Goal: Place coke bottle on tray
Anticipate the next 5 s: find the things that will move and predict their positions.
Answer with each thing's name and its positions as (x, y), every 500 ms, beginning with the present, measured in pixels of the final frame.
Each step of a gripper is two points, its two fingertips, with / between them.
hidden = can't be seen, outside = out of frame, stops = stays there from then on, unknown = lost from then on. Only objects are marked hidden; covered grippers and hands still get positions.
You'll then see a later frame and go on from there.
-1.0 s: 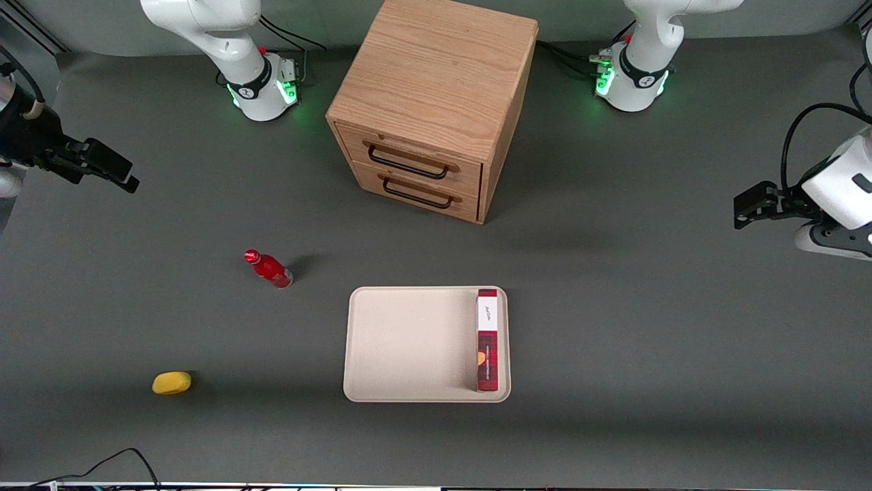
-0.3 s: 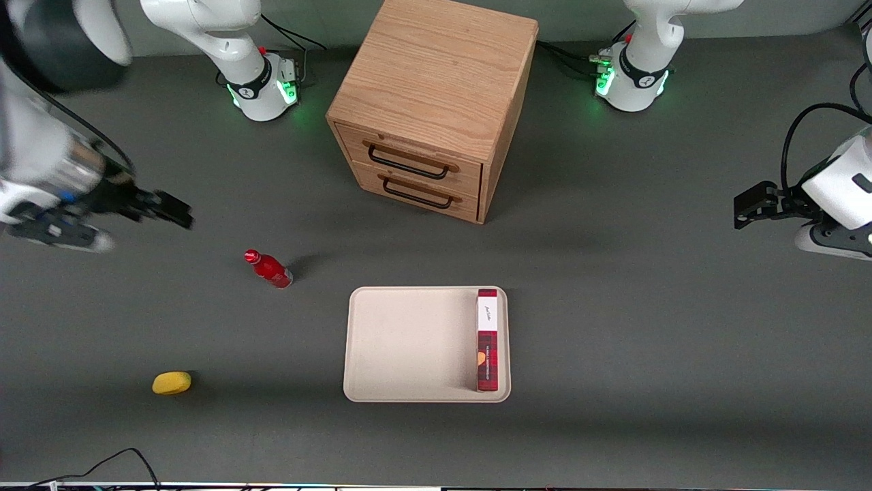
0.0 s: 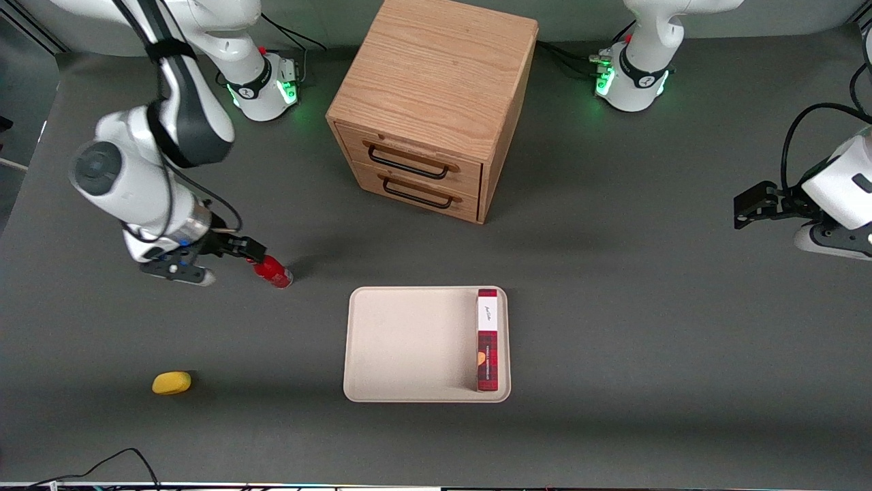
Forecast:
gripper: (225, 254)/(262, 261) (242, 262)/(277, 268) (251, 266)/(265, 269) (225, 254)/(225, 254) (190, 240)/(208, 243) (108, 161)/(160, 170) (100, 120)/(152, 126) (186, 206)/(228, 212) (234, 245)/(270, 250) (242, 251)/(276, 256) (257, 257)/(269, 259)

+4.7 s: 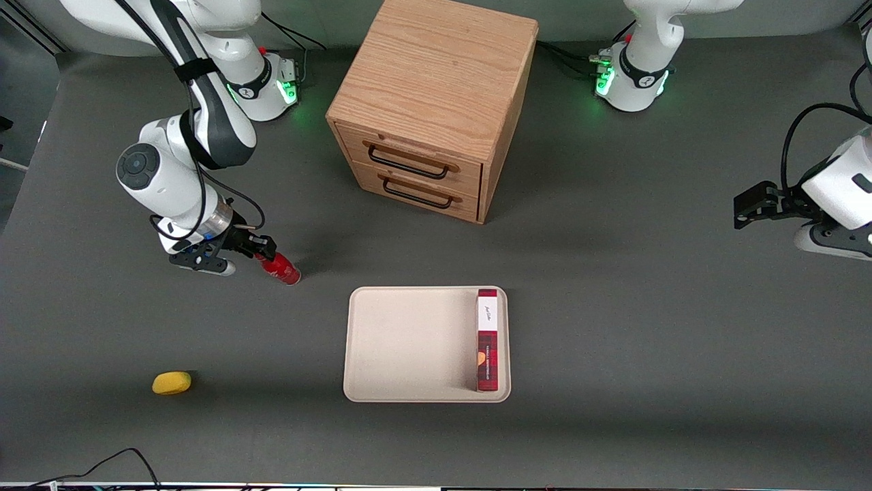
red coke bottle: (278, 266) (272, 265) (216, 225) (255, 262) (346, 349) (358, 363) stops
gripper: (252, 255)/(274, 258) (253, 256)/(265, 258) (181, 206)/(197, 208) (219, 244)/(236, 248) (323, 341)/(335, 349) (340, 354)/(351, 362) (332, 356)/(349, 369) (291, 320)/(331, 342) (152, 216)/(210, 229) (41, 200)/(98, 204) (72, 168)/(126, 172)

